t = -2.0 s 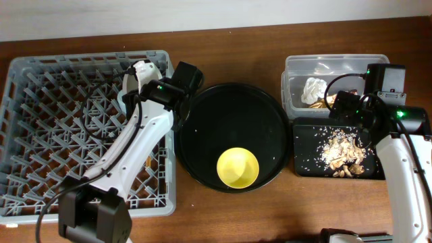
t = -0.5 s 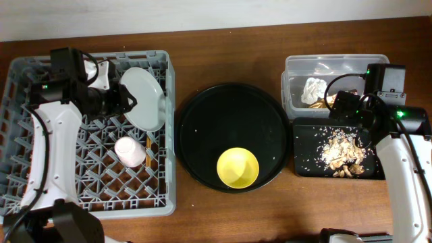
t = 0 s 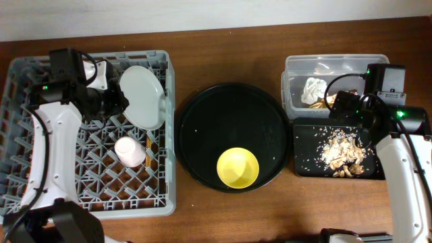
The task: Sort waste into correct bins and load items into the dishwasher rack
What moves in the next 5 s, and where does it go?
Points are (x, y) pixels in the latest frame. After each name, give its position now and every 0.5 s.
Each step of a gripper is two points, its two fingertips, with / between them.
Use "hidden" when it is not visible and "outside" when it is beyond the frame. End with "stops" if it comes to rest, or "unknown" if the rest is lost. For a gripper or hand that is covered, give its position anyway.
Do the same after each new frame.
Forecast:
pale grey plate: (142, 97) (153, 89) (153, 85) (153, 82) (152, 78) stops
yellow bowl: (238, 167) (238, 167) (238, 167) (238, 167) (238, 167) (238, 167) (238, 167) (238, 167) (238, 167) (237, 167) (233, 155)
left gripper: (127, 101)/(124, 107) (153, 84)/(152, 103) (160, 76)/(159, 96) (167, 68)/(166, 90) (179, 87)/(179, 111) (217, 128)/(213, 156) (263, 153)/(252, 180) (260, 158)/(253, 178) (257, 158)/(253, 175) (256, 160)/(252, 173) (252, 149)/(249, 159)

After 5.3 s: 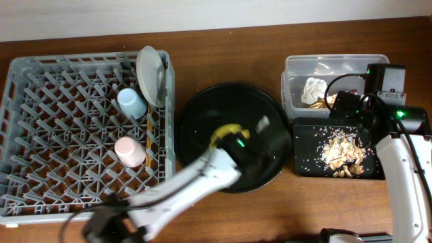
yellow bowl: (230, 143) (169, 96) (132, 98) (119, 107) (115, 118) (111, 128) (110, 128) (109, 129) stops
left gripper: (250, 138)/(246, 147) (181, 95)/(178, 100) (134, 91)/(134, 97) (105, 94)/(108, 104) (84, 99)/(88, 116) (67, 103)/(73, 127) (77, 109)/(83, 130) (86, 115)/(93, 133) (96, 115)/(104, 132) (103, 92)/(116, 115) (103, 92)/(116, 115)

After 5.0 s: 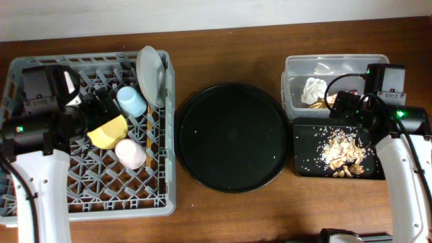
left gripper: (103, 92)/(116, 115) (103, 92)/(116, 115) (103, 92)/(116, 115) (103, 92)/(116, 115) (103, 92)/(116, 115) (103, 92)/(116, 115) (101, 96)/(115, 118) (87, 136)/(117, 142) (79, 171)/(124, 163) (92, 164)/(135, 159) (103, 158)/(144, 156)
right gripper: (338, 95)/(333, 116) (323, 102)/(317, 128) (352, 127)/(405, 125) (322, 140)/(368, 133) (293, 154)/(331, 142) stops

